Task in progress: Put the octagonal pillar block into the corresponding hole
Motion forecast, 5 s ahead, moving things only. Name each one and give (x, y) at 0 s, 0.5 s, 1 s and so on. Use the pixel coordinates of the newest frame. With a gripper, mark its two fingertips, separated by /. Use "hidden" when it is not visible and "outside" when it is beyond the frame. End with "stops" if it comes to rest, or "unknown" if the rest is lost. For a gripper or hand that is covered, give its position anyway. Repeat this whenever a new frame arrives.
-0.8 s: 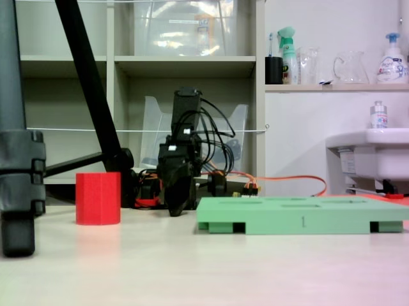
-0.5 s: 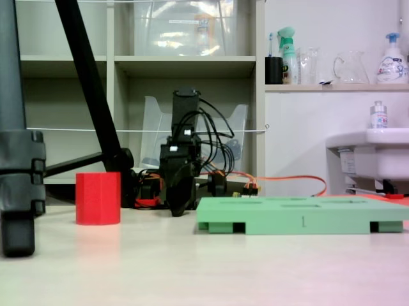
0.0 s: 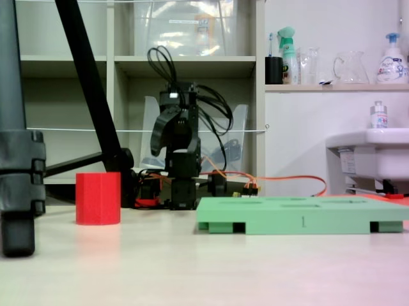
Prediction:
red octagonal block: (98, 198) (98, 198) (98, 198) (98, 198) (98, 197) (104, 194) (157, 161) (259, 158) (286, 172) (287, 177) (286, 178)
gripper: (159, 159)/(183, 160) (112, 135)/(147, 138) (87, 157)/(128, 159) (75, 177)/(117, 178) (75, 193)/(115, 194) (82, 192)/(120, 193) (136, 147)/(171, 145) (250, 151)/(283, 147) (269, 166)/(300, 164) (269, 169)/(301, 167) (266, 171)/(300, 168)

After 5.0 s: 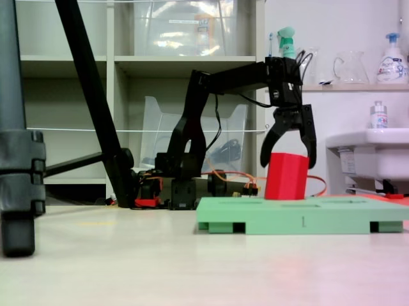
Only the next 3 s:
red octagonal block: (286, 178) (285, 188) (284, 196) stops
gripper: (266, 171)/(300, 168) (263, 184)/(298, 183) (257, 131)/(293, 123) (198, 73)/(206, 97) (175, 179)/(176, 200) (178, 198)/(179, 219) (178, 201)/(179, 219)

